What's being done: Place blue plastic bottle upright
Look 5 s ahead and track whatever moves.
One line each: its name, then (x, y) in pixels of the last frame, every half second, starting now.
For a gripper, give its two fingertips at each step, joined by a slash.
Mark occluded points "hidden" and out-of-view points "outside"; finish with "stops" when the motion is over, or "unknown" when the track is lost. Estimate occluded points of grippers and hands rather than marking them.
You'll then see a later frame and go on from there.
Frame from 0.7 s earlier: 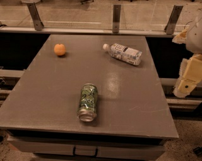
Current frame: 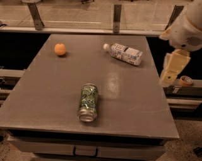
clear plastic bottle with white cap: (123, 54) (123, 54) (123, 54) (123, 54) (122, 52) (121, 47) (119, 39) (116, 31) (110, 29) (104, 29) (103, 35)
robot gripper with yellow fingers: (163, 85)/(160, 37) (143, 75)/(143, 37) (123, 66)/(127, 36) (117, 64)/(122, 40) (116, 60)/(120, 43) (115, 54)/(118, 42) (113, 46)/(116, 32) (110, 38)/(113, 24) (104, 36)/(108, 22) (98, 36)/(103, 23) (97, 42)/(102, 31)

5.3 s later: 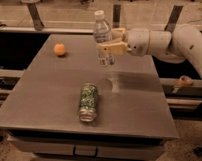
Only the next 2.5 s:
clear plastic bottle with white cap: (104, 40) (104, 48) (103, 54) (104, 56) stops
robot gripper with yellow fingers: (98, 47)/(103, 36) (98, 55)/(103, 44) (98, 61)/(103, 50) (98, 64)/(104, 52) (98, 64)/(104, 53) (102, 74)/(110, 45)

